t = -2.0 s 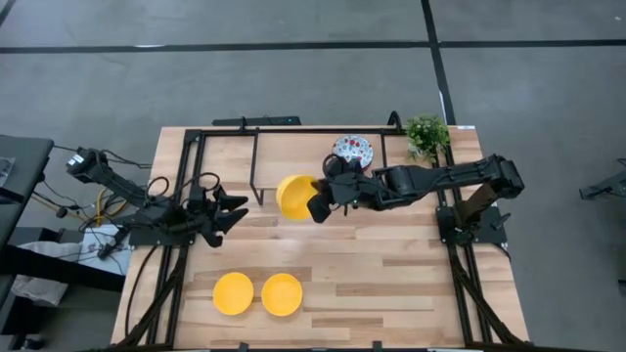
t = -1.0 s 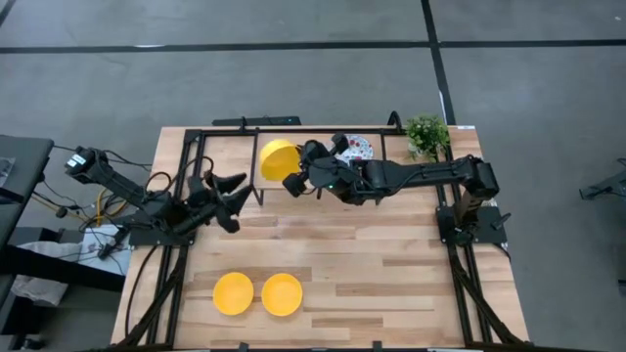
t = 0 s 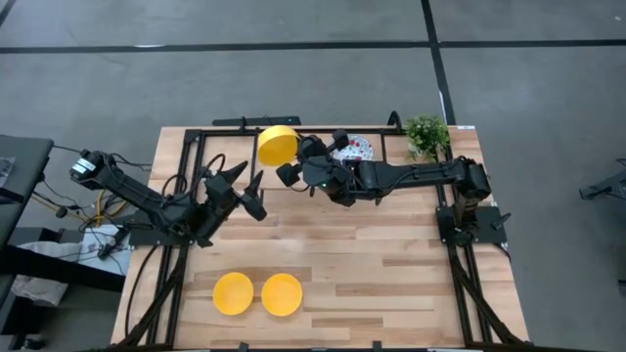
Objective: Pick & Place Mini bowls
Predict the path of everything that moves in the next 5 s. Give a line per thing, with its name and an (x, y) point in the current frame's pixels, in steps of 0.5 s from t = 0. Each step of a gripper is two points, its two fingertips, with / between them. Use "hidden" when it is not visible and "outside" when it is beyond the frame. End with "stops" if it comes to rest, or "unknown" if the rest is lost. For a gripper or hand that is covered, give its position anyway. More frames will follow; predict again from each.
yellow mini bowl: (278, 146) (273, 152) (268, 156) (268, 156) (269, 159) (269, 161) (261, 156) (264, 144) (275, 156) (301, 182) (305, 175)
robot's left gripper: (249, 160)/(262, 170) (249, 158)/(262, 167) (248, 156)/(259, 163) (250, 155)/(254, 157) (251, 155)/(251, 155) (253, 156)/(253, 156) (243, 151)/(243, 151) (246, 140)/(246, 140) (257, 154)/(257, 154) (292, 184)/(292, 184) (296, 166)/(296, 166)
robot's right gripper: (298, 135)/(298, 135) (292, 140)/(292, 140) (289, 143)/(289, 143) (287, 144)/(287, 144) (285, 146)/(288, 144) (282, 158)/(292, 147) (321, 154)/(333, 142) (347, 196)/(353, 184) (355, 210)/(358, 201) (357, 212)/(360, 203) (361, 221)/(363, 213)

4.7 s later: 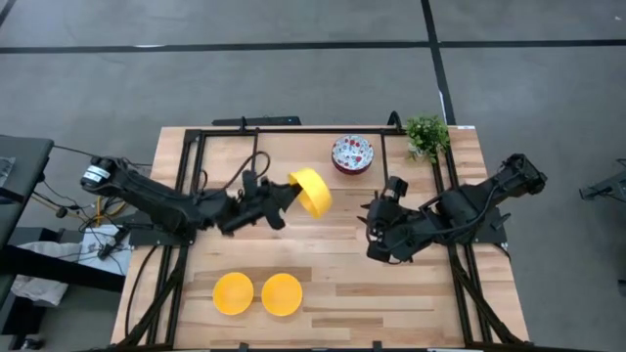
yellow mini bowl: (311, 193) (301, 163) (294, 143) (290, 138) (284, 143) (289, 148) (296, 150) (297, 152) stops
robot's left gripper: (304, 183)/(304, 183) (289, 157)/(289, 157) (289, 146)/(289, 146) (275, 135)/(275, 135) (270, 145)/(270, 145) (275, 149)/(275, 149) (282, 150)/(282, 150) (284, 153)/(284, 153) (283, 153)/(283, 153) (281, 153)/(284, 153) (273, 147)/(277, 147)

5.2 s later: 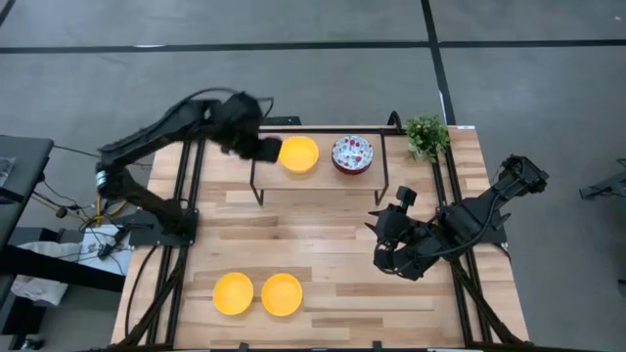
robot's left gripper: (270, 157)/(274, 158) (273, 201)/(276, 205) (285, 242)/(286, 247) (288, 262)/(289, 267) (288, 289)/(290, 293) (282, 282)/(283, 284) (280, 280)/(282, 282) (273, 277)/(277, 280) stops
robot's right gripper: (366, 222)/(369, 214) (393, 204)/(396, 195) (406, 207)/(405, 200) (414, 222)/(412, 218) (414, 214)/(412, 210) (404, 220)/(403, 216) (400, 214)/(400, 210) stops

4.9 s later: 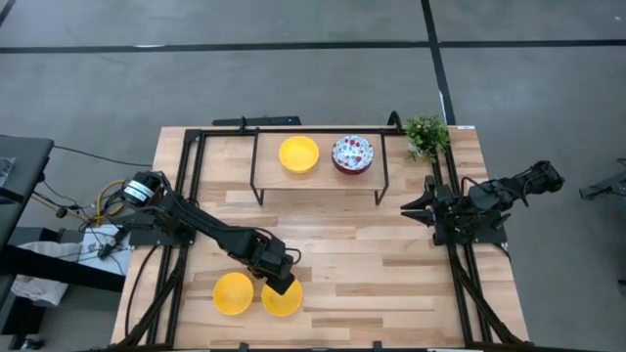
yellow mini bowl: (282, 295) (286, 287) (290, 278) (292, 233) (293, 177) (294, 122) (299, 133) (295, 140) (294, 146) stops
robot's left gripper: (268, 276)/(276, 282) (270, 278)/(274, 281) (276, 273)/(276, 273) (276, 206)/(276, 206) (278, 146)/(278, 146) (278, 126)/(278, 126) (283, 135)/(283, 135) (279, 140)/(279, 140) (278, 146)/(278, 146) (279, 145)/(279, 145) (283, 148)/(283, 148)

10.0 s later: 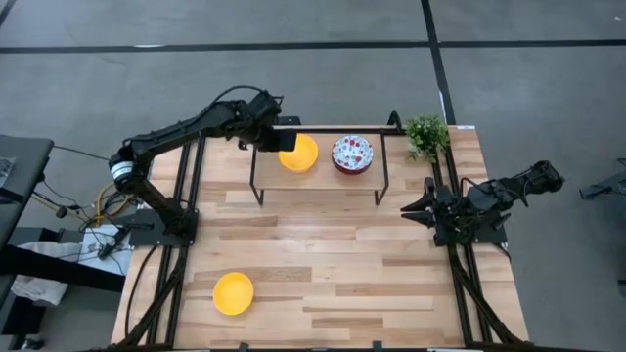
yellow mini bowl: (233, 293) (233, 293) (233, 293) (233, 293) (233, 293) (233, 293) (233, 293) (232, 293) (232, 292) (253, 277) (271, 210)
robot's left gripper: (283, 149)/(283, 149) (282, 147)/(282, 147) (247, 239)/(247, 239) (220, 271)/(224, 273) (212, 270)/(223, 276) (212, 276)/(224, 281) (214, 277)/(225, 282) (213, 279)/(223, 284) (217, 286)/(219, 287) (238, 284)/(238, 284) (270, 215)/(270, 215)

